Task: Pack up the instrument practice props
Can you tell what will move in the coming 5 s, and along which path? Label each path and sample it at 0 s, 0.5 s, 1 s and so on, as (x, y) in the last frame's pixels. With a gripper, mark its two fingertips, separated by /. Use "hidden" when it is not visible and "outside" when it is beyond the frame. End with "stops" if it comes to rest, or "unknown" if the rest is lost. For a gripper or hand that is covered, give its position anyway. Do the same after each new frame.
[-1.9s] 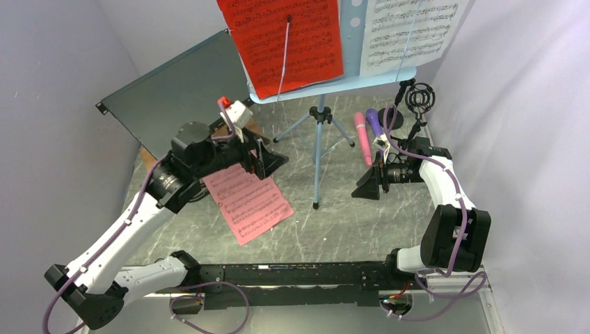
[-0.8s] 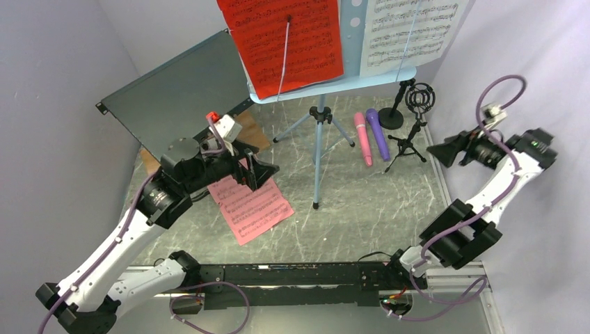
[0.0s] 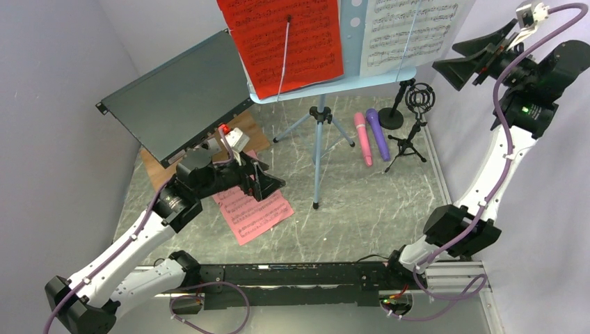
white sheet music page: (412, 30) (412, 30) (411, 30) (420, 30) (441, 30) (480, 36) (468, 76) (409, 137) (370, 169) (356, 173) (347, 173)
robot's left gripper: (268, 166)/(284, 181) (268, 167)/(284, 181) (269, 168)/(285, 182) (268, 167)/(285, 182) (268, 167)/(285, 182) (269, 168)/(285, 182) (274, 170)/(289, 184) (289, 177)/(302, 185) (301, 189)/(313, 184) (314, 194)/(324, 184) (323, 182)/(324, 172)
robot's right gripper: (435, 62)/(453, 45) (431, 45)/(447, 30) (428, 36)/(435, 29) (445, 29)/(445, 29) (469, 28)/(470, 28) (512, 42)/(512, 42) (480, 108)/(480, 108) (393, 155)/(393, 155) (372, 170)/(372, 170) (362, 177)/(362, 177) (356, 192)/(356, 191)

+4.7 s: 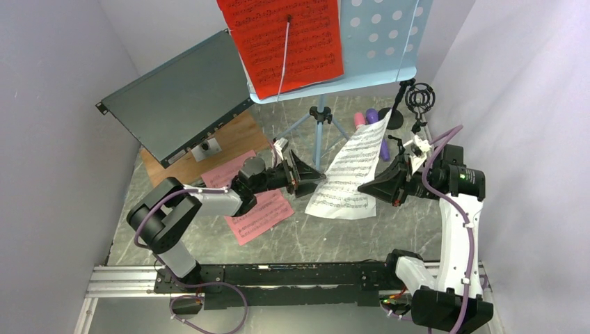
white sheet music page: (351, 173) (342, 172) (333, 172) (307, 187) (272, 193) (259, 193) (253, 193) stops
robot's left gripper: (321, 187)/(326, 177) (319, 180)/(320, 170) (313, 178)/(314, 177) (296, 189)/(296, 189) (259, 198)/(259, 198) (239, 195)/(239, 195) (222, 190)/(244, 186) (222, 194)/(246, 192) (247, 174)/(267, 181) (248, 130)/(269, 135) (250, 108)/(269, 107)
robot's right gripper: (358, 186)/(358, 186) (356, 193)/(356, 193) (355, 194)/(355, 193) (354, 195)/(359, 178) (355, 188)/(366, 174) stops

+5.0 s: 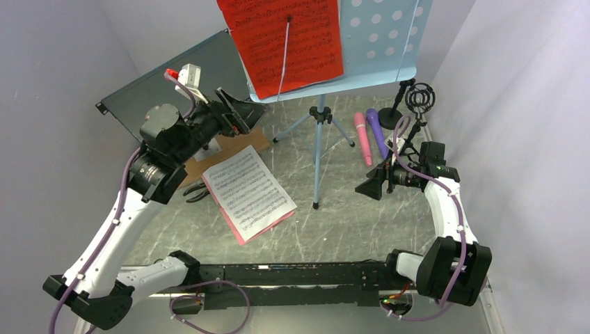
red sheet music page: (287, 37) (287, 37) (288, 37) (290, 37) (290, 37) (291, 37) (291, 37) (291, 37) (292, 37) (281, 36) (253, 33)
white sheet music page: hidden hidden hidden hidden hidden hidden hidden (290, 39) (290, 39) (285, 40) (277, 41)
robot's left gripper: (248, 106)/(267, 104) (247, 92)/(265, 89) (250, 87)/(265, 83) (254, 84)/(266, 81) (255, 89)/(266, 87) (259, 90)/(268, 89) (262, 85)/(269, 86) (268, 78)/(276, 81) (267, 63)/(274, 66) (266, 58)/(266, 58) (236, 54)/(236, 54)

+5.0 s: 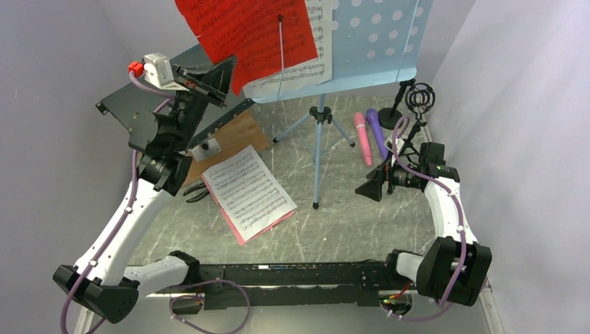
red sheet music page: (249, 32) (242, 46) (238, 77) (227, 118) (247, 159) (276, 188) (296, 197) (307, 205) (315, 202) (322, 196) (324, 187)
white sheet music page: (276, 41) (265, 41) (261, 42) stops
robot's left gripper: (234, 55)/(234, 55) (215, 62)/(215, 62) (206, 70)/(206, 70) (196, 83)/(196, 83) (216, 126)/(216, 126) (265, 159)/(265, 159) (281, 170)/(281, 170) (298, 182)/(298, 182) (301, 190)/(301, 190) (301, 192)/(301, 192) (292, 188)/(303, 183)
robot's right gripper: (356, 190)/(366, 176) (356, 190)/(366, 176) (356, 190)/(366, 176) (355, 190)/(366, 176) (355, 191)/(365, 177) (352, 207)/(357, 184) (349, 207)/(350, 181) (349, 204)/(349, 179) (349, 197)/(350, 177) (350, 182)/(350, 182) (349, 180)/(349, 180)

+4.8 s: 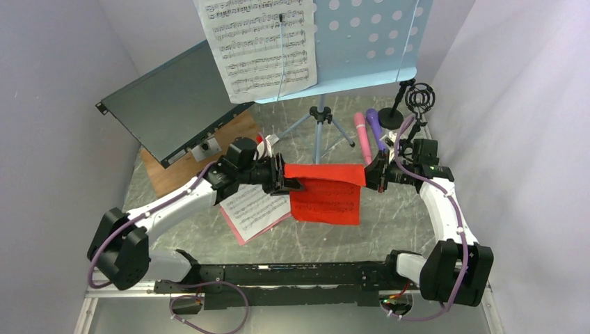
red sheet music page: (325, 191) (322, 179) (320, 184) (313, 186) (278, 193) (258, 189) stops
robot's left gripper: (298, 191)/(304, 188) (290, 180)/(302, 179) (293, 183)/(293, 183) (289, 185)/(289, 185) (258, 193)/(258, 193) (237, 185)/(237, 185) (224, 182)/(234, 181) (228, 178)/(251, 181) (227, 152)/(252, 158) (220, 121)/(246, 122) (217, 99)/(241, 96)
robot's right gripper: (350, 179)/(350, 179) (346, 186)/(346, 186) (345, 188)/(345, 187) (345, 192)/(345, 185) (345, 198)/(347, 181) stops

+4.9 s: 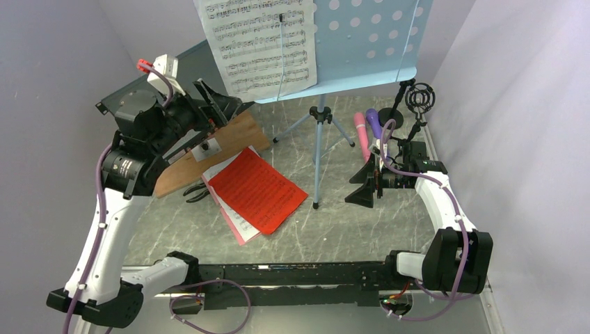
white sheet music page: (260, 42) (260, 42) (262, 42) (263, 44) (263, 45) (263, 45) (263, 45) (260, 42) (234, 36) (226, 47) (243, 90)
robot's left gripper: (215, 103)/(240, 99) (221, 91)/(242, 87) (228, 88)/(242, 86) (226, 90)/(237, 89) (229, 93)/(238, 92) (237, 91)/(244, 91) (240, 71)/(247, 72) (241, 60)/(241, 60) (215, 52)/(215, 52) (198, 54)/(198, 54) (201, 77)/(201, 77)

